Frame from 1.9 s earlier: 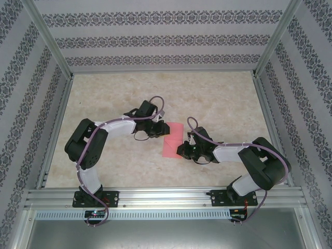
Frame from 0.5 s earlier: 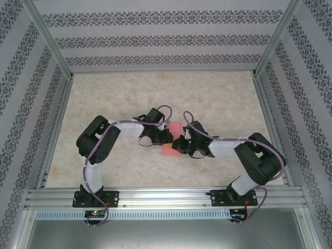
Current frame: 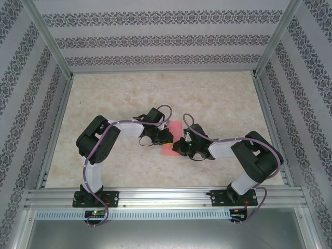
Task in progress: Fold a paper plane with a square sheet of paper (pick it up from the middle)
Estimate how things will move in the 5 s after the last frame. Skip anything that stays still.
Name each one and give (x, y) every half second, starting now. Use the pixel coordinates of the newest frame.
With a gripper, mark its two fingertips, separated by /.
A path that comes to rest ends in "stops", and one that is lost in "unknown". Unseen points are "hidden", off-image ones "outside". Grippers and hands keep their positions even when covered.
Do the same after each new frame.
pink paper sheet: (172, 139) (172, 139) (172, 139) (172, 139) (172, 139) (172, 139) (173, 138) (175, 135) (188, 128) (188, 130) (171, 142)
robot's left gripper: (170, 143)/(172, 143) (171, 144)/(172, 143) (171, 143)/(173, 143) (170, 143)/(173, 143) (168, 142)/(171, 141) (168, 142)/(171, 141) (168, 142)/(171, 141) (165, 134)/(168, 133) (145, 125)/(150, 124) (119, 126)/(125, 124) (101, 130)/(108, 126)
robot's right gripper: (172, 150)/(173, 150) (178, 153)/(179, 154) (183, 154)/(185, 155) (179, 146)/(184, 149) (178, 143)/(183, 146) (176, 142)/(180, 144) (174, 142)/(178, 144) (177, 140)/(177, 140) (194, 130)/(194, 130) (185, 139)/(186, 139) (157, 146)/(164, 145)

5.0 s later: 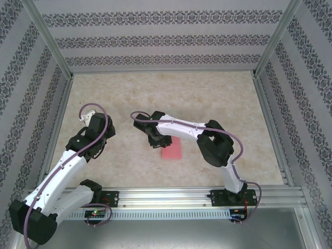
robot's left gripper: (101, 130)/(108, 126) (129, 130)/(137, 128) (162, 137)/(167, 136) (162, 139)/(167, 139) (161, 139)/(166, 139) (161, 140)/(165, 140) (159, 140)/(165, 140) (163, 148)/(171, 153) (163, 157)/(171, 166) (167, 154)/(171, 159) (169, 154)/(169, 155)
robot's right gripper: (160, 146)/(165, 145) (164, 130)/(175, 132) (188, 138)/(196, 143) (178, 141)/(185, 145) (173, 141)/(181, 145) (172, 139)/(177, 143) (173, 138)/(174, 138) (172, 140)/(172, 140) (172, 139)/(173, 140) (172, 139)/(173, 140) (172, 139)/(175, 142)

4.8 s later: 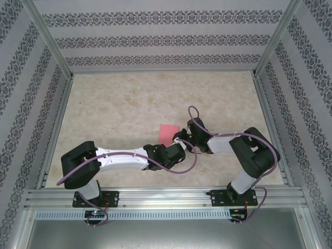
robot's left gripper: (169, 154)/(169, 154) (166, 154)/(167, 154) (165, 154)/(165, 154) (163, 153)/(164, 153) (163, 147)/(163, 147) (161, 147)/(162, 147) stops
robot's right gripper: (172, 140)/(174, 141) (177, 133)/(180, 135) (170, 130)/(171, 131) (169, 134)/(169, 135) (169, 135)/(170, 135) (169, 135)/(170, 135) (169, 135)/(170, 135) (169, 135)/(170, 135) (170, 134)/(171, 135) (170, 138)/(170, 138) (164, 144)/(164, 144)

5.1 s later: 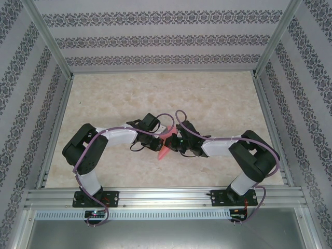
robot's right gripper: (164, 145)/(164, 145) (166, 148)/(166, 148) (170, 140)/(170, 140) (171, 143)/(172, 144) (174, 142)/(175, 142) (173, 139)/(173, 139) (165, 150)/(165, 150) (164, 150)/(164, 150) (163, 151)/(164, 151) (162, 155)/(162, 155) (160, 155)/(160, 155)

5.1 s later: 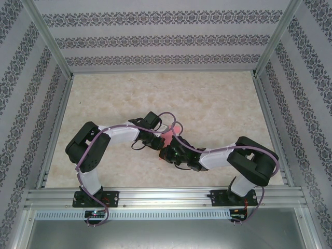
robot's right gripper: (159, 155)/(160, 155) (160, 156)/(160, 156) (158, 158)/(158, 158) (161, 152)/(161, 152) (164, 151)/(165, 152) (168, 146)/(168, 146) (169, 146)/(169, 147) (173, 139)/(174, 139) (174, 140)/(175, 140) (174, 140)/(175, 141) (170, 137)/(171, 138)

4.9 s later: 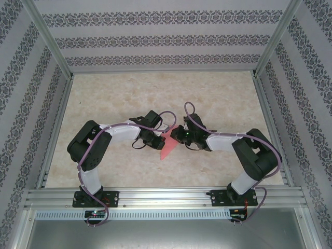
robot's left gripper: (162, 147)/(162, 147) (155, 144)/(159, 145) (167, 147)/(169, 147) (167, 157)/(168, 157) (163, 157)/(164, 157) (158, 159)/(160, 159) (164, 149)/(166, 148) (163, 152)/(164, 151) stops
robot's right gripper: (170, 136)/(171, 136) (170, 139)/(170, 139) (170, 139)/(170, 139) (170, 139)/(170, 139) (170, 139)/(170, 140) (170, 139)/(170, 139) (169, 139)/(170, 139) (169, 136)/(170, 136) (165, 144)/(165, 144) (166, 144)/(167, 145) (174, 140)/(175, 141)

